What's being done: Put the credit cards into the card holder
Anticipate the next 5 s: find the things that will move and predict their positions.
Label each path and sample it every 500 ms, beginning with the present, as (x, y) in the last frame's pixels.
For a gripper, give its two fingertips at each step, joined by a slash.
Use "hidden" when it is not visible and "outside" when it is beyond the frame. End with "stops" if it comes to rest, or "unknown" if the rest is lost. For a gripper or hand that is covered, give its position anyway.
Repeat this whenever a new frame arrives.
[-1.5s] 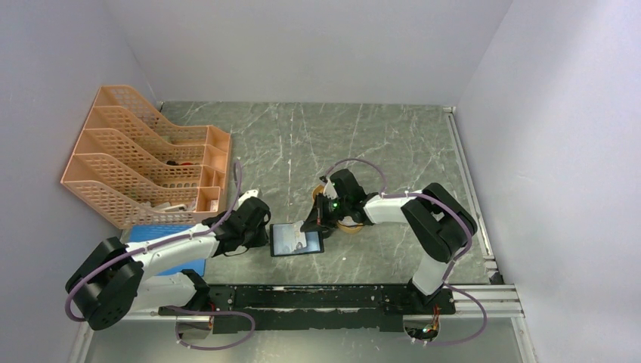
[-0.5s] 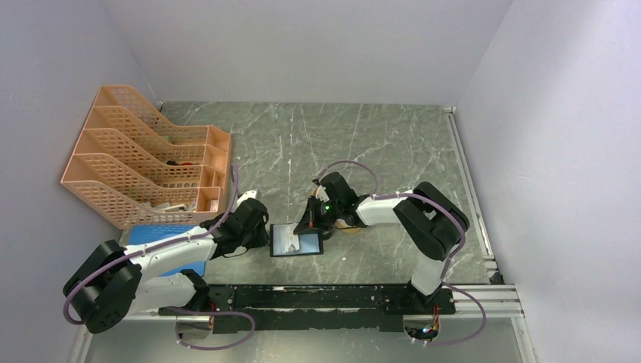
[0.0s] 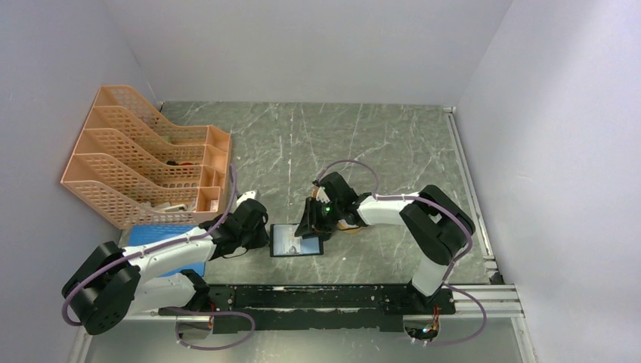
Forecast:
robot's left gripper: (266, 240)/(269, 239) (267, 241)/(269, 241) (266, 242)/(269, 242) (266, 243)/(268, 242) (253, 227)/(270, 224) (251, 224)/(271, 222) (251, 229)/(269, 227) stops
robot's right gripper: (295, 235)/(302, 236) (293, 239)/(300, 241) (290, 241)/(296, 242) (286, 242)/(293, 243) (293, 215)/(308, 215) (336, 198)/(349, 208) (334, 196)/(345, 205) (332, 195)/(341, 203) (335, 199)/(342, 205) stops

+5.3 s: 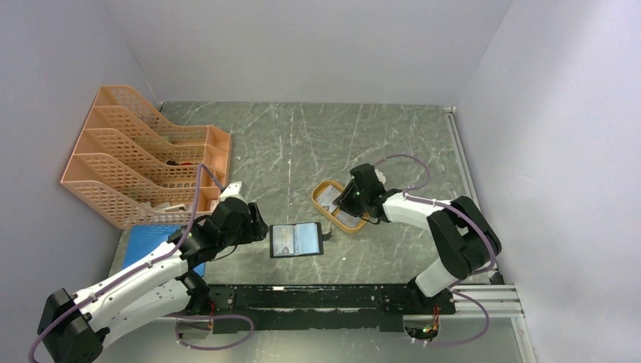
silver credit card: (330, 200) (330, 200) (330, 200) (330, 200) (330, 200) (330, 199) (331, 198) (332, 197) (332, 197) (331, 205) (330, 225)
robot's left gripper: (252, 230)/(268, 228) (252, 231)/(267, 228) (252, 230)/(268, 228) (252, 230)/(268, 228) (252, 230)/(267, 228) (252, 230)/(267, 228) (252, 230)/(267, 228) (250, 226)/(266, 223) (247, 209)/(264, 207) (252, 210)/(274, 212) (278, 228)/(300, 236)
robot's right gripper: (335, 202)/(341, 207) (340, 205)/(343, 207) (337, 203)/(340, 205) (335, 204)/(338, 207) (337, 204)/(338, 206) (339, 205)/(339, 205) (341, 201)/(341, 201) (344, 194)/(344, 194) (339, 196)/(339, 196) (341, 189)/(341, 189) (340, 233)/(340, 233)

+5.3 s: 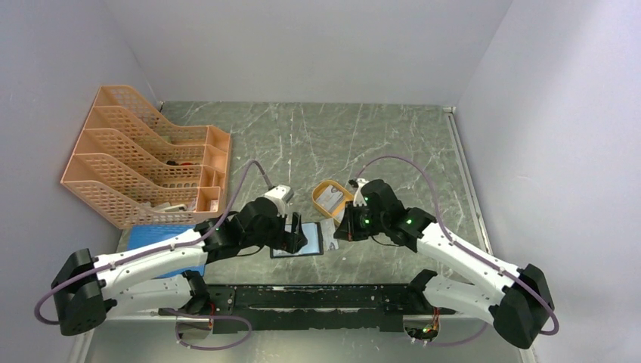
silver credit card: (330, 235) (328, 241) (328, 246) (329, 247) (330, 248) (329, 251) (326, 255) (326, 249) (326, 243) (326, 246) (325, 249)
robot's left gripper: (285, 233)/(306, 241) (287, 234)/(308, 240) (292, 236)/(308, 241) (293, 234)/(309, 239) (299, 233)/(314, 238) (302, 233)/(306, 235) (304, 234)/(304, 234) (303, 234)/(304, 234) (291, 230)/(309, 235) (294, 234)/(311, 241) (304, 235)/(306, 236)
robot's right gripper: (335, 235)/(335, 235) (330, 246)/(330, 246) (333, 248)/(334, 248) (335, 248)/(335, 248) (336, 250)/(336, 250) (334, 251)/(335, 251) (331, 255)/(331, 255) (326, 257)/(326, 257) (332, 243)/(332, 243) stops

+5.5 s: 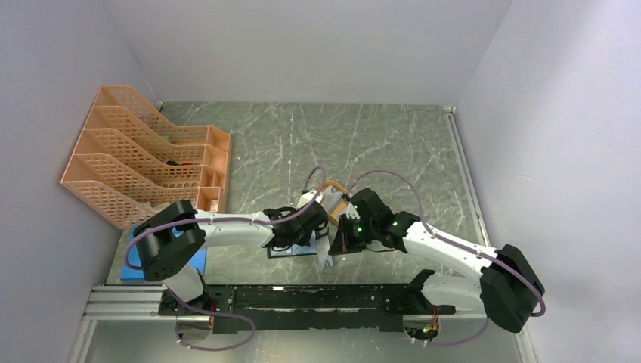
silver credit card: (324, 253) (320, 250) (319, 250) (316, 249) (312, 248) (307, 246) (301, 244) stops
robot's left gripper: (304, 235)/(304, 235) (304, 235)/(304, 235) (304, 235)/(304, 235) (302, 236)/(303, 236) (292, 238)/(299, 240) (288, 235)/(298, 239) (284, 230)/(296, 234) (277, 230)/(288, 233) (265, 237)/(268, 238) (259, 236)/(264, 236) (248, 244)/(252, 243)
robot's right gripper: (330, 253)/(330, 253) (325, 251)/(325, 251) (326, 250)/(326, 250) (320, 247)/(321, 247) (318, 247)/(318, 247) (313, 246)/(313, 246) (307, 243)/(307, 243) (298, 243)/(299, 244) (298, 244)/(299, 244) (298, 241)/(299, 241) (304, 240)/(304, 241)

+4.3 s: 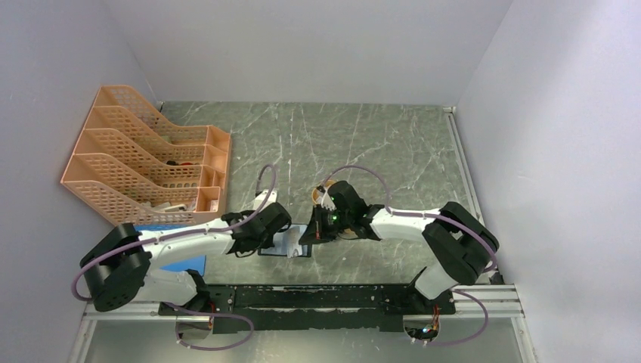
robot's left gripper: (263, 237)/(266, 237) (249, 239)/(254, 239) (254, 242)/(257, 242) (257, 242)/(260, 241) stops

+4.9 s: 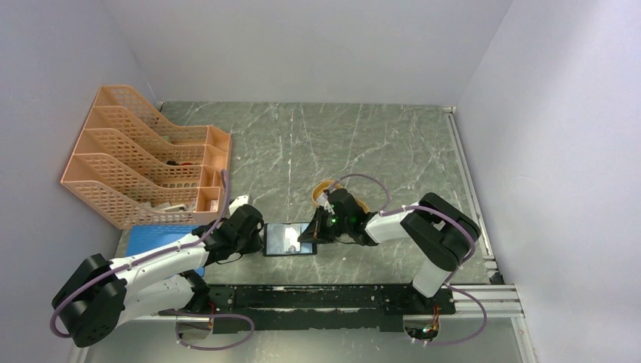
robot's left gripper: (259, 244)/(262, 244) (260, 245)/(263, 244) (261, 245)/(264, 245) (262, 246)/(265, 245) (262, 246)/(265, 246) (262, 247)/(265, 246) (262, 247)/(265, 246) (262, 247)/(265, 246) (257, 248)/(262, 247) (243, 247)/(264, 241) (251, 225)/(275, 222)
robot's right gripper: (299, 240)/(299, 240) (298, 239)/(298, 239) (291, 240)/(291, 241) (289, 242)/(294, 244) (284, 239)/(289, 241) (288, 237)/(296, 239) (285, 238)/(293, 240) (282, 240)/(290, 242) (276, 236)/(291, 238) (283, 211)/(301, 210) (325, 233)/(343, 232)

